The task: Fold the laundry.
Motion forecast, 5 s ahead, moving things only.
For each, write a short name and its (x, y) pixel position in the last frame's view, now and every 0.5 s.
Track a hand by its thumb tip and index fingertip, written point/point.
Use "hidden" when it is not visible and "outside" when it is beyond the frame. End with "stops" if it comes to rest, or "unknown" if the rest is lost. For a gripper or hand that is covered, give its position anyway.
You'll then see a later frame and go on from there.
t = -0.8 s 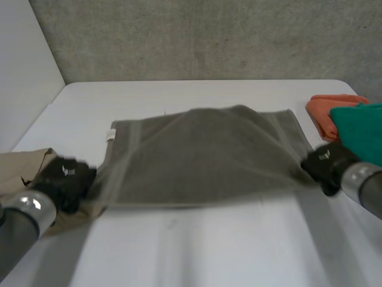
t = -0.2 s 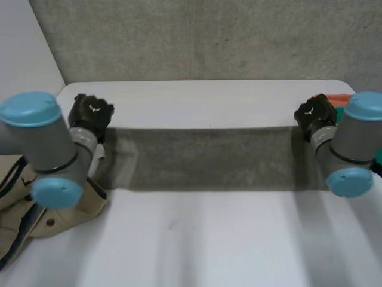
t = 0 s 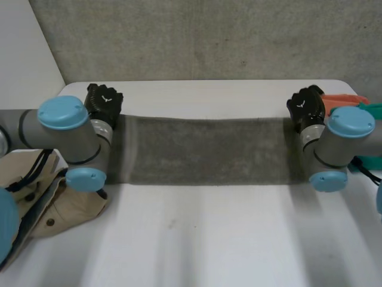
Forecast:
gray towel: (212, 152) (216, 157) (230, 160) (230, 163) (220, 165) (208, 167) (196, 169) (193, 171) (192, 171) (192, 170) (199, 156)
left robot hand: (116, 118)/(120, 108) (117, 149)/(127, 105) (116, 163)/(127, 111) (106, 166)/(115, 110) (115, 159)/(124, 101) (128, 150)/(139, 91) (141, 142)/(153, 80) (158, 174)/(163, 122) (169, 177)/(183, 126) (177, 157)/(216, 96) (183, 167)/(229, 104)
right robot hand: (295, 118)/(289, 108) (321, 171)/(308, 141) (359, 160)/(352, 143) (262, 120)/(250, 109) (228, 125)/(214, 102) (218, 142)/(204, 104) (208, 159)/(194, 106) (215, 177)/(203, 128) (218, 196)/(201, 150) (209, 202)/(186, 155) (210, 173)/(195, 135)

